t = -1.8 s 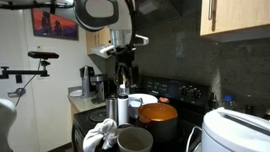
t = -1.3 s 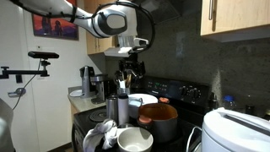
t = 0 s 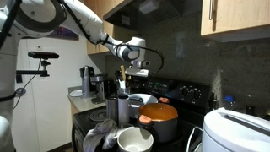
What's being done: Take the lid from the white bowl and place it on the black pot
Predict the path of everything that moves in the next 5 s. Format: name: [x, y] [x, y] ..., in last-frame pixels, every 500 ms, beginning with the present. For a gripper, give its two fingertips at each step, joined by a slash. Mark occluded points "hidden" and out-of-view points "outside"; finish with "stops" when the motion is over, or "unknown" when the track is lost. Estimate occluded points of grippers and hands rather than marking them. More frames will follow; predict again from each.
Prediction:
glass pot lid: [138, 106] [138, 106] [138, 106] [138, 106] [138, 106] [138, 106] [138, 106] [139, 101] [141, 95] [142, 89] [152, 86]
gripper: [142, 88]/[130, 87] [143, 94]/[132, 93] [144, 98]/[133, 97] [146, 99]/[136, 98] [147, 101]/[137, 99] [144, 101]/[140, 101] [143, 101]/[141, 101] [143, 99]/[142, 99] [142, 90]/[141, 90] [146, 82]/[144, 82] [156, 78]/[154, 78]

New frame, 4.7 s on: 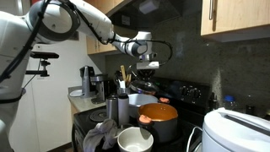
glass pot lid: [144, 87] [156, 85] [163, 89] [161, 95] [159, 100] [158, 105] [159, 107] [157, 107] [157, 108] stops
gripper: [149, 81]/[147, 81] [160, 78]/[158, 78] [165, 82]/[163, 82] [160, 88]/[157, 88] [159, 93]/[157, 93] [160, 97]/[158, 97] [161, 98]/[159, 98] [159, 98]/[156, 99] [158, 101]/[156, 101] stops

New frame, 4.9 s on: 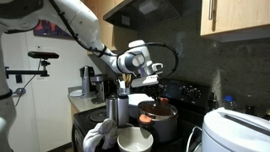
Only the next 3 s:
gripper: [159, 101]/[157, 102] [160, 101]/[157, 101] [163, 97]/[156, 98] [166, 92]/[152, 94] [163, 90]/[148, 92] [156, 79]/[141, 81] [152, 74]/[138, 77]

